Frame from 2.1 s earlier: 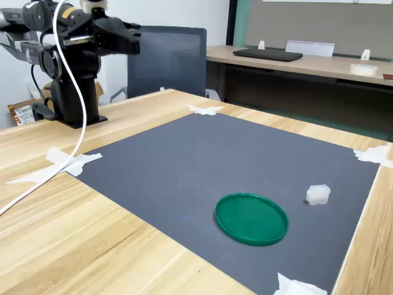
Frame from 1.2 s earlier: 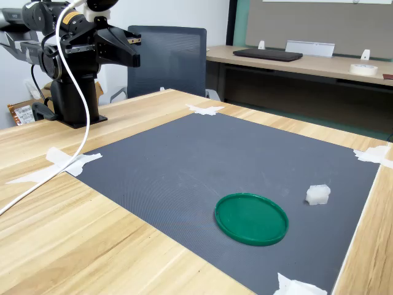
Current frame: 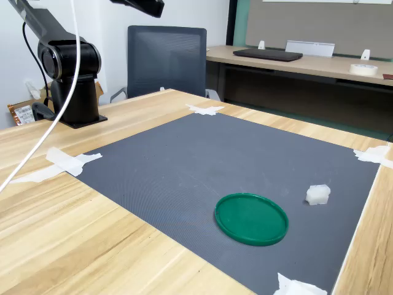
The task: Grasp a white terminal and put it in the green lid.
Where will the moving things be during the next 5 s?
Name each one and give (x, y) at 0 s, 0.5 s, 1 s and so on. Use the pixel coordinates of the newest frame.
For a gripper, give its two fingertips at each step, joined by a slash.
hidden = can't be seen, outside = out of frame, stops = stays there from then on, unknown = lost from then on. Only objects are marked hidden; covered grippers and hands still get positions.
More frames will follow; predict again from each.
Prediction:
gripper: (164, 18)/(164, 18) (187, 7)/(187, 7) outside outside (235, 24)/(238, 24) (267, 43)/(278, 44) (299, 78)/(321, 85) (308, 127)/(330, 147) (313, 152)/(337, 172) (314, 174)/(338, 196) (312, 182)/(337, 205)

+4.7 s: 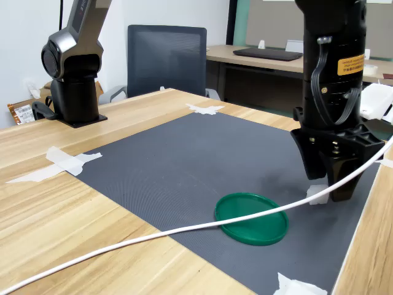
white terminal block: (318, 194) (324, 193) (329, 192) (339, 182) (337, 145) (289, 152) (247, 179) (249, 208) (252, 210) stops
gripper: (316, 175)/(341, 197) (314, 188)/(337, 209) (326, 202)/(331, 206) (343, 180)/(348, 184) (335, 145)/(340, 148) (292, 147)/(295, 150) (253, 182)/(255, 186) (252, 189)/(259, 201) (267, 170)/(283, 187) (305, 98)/(306, 98) (261, 12)/(261, 12)

